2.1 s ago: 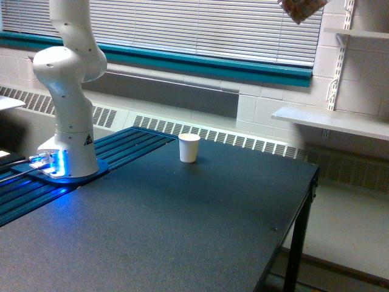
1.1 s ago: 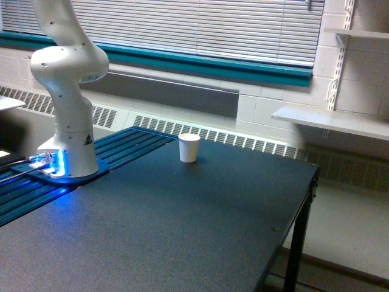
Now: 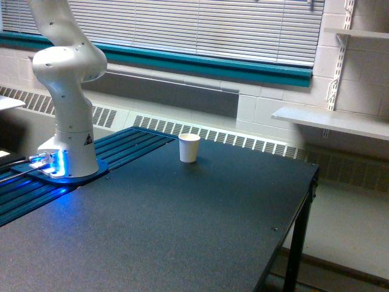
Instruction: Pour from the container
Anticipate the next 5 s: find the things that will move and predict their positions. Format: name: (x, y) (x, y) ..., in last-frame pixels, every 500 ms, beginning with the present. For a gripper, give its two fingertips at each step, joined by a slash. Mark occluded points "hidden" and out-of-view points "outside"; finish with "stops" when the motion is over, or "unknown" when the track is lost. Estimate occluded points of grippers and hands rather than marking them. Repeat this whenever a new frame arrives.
clear plastic cup: hidden (228, 3) (228, 14) (228, 33) (220, 41) (205, 55) (191, 68) (185, 80) (182, 87) (178, 93) (175, 98)
brown almonds: hidden (219, 13) (218, 25) (217, 46) (209, 53) (195, 65) (181, 78) (175, 88) (172, 95) (169, 100) (166, 104)
gripper: outside outside (224, 30)/(224, 30) (226, 44)/(226, 44) (218, 47)/(218, 47) (202, 62)/(202, 62) (188, 75)/(188, 75) (183, 86)/(183, 85) (181, 94)/(181, 94) (179, 100)/(179, 99) (174, 103)/(175, 102)

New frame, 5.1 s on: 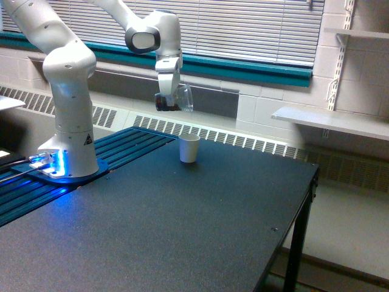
clear plastic cup: (174, 99) (170, 101) (169, 104) (168, 109) (167, 115) (167, 119) (168, 120) (169, 122) (172, 121) (174, 120) (176, 120)
brown almonds: (165, 105) (162, 107) (161, 110) (161, 115) (161, 120) (162, 125) (166, 127) (171, 132) (177, 138) (181, 143) (184, 149)
gripper: (173, 103)/(173, 103) (168, 105)/(169, 104) (167, 107)/(167, 107) (167, 113)/(168, 112) (166, 118)/(167, 118) (165, 121)/(166, 121) (166, 123)/(167, 122) (167, 125)/(167, 124) (170, 124)/(170, 123) (173, 123)/(174, 123) (175, 123)/(175, 122)

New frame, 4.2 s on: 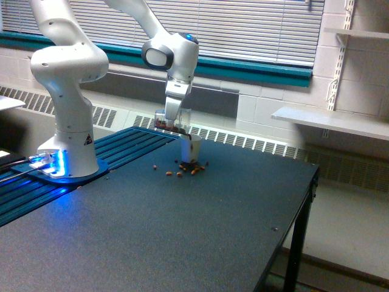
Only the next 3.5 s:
brown almonds: (179, 140) (182, 145) (185, 151) (188, 156) (190, 161) stops

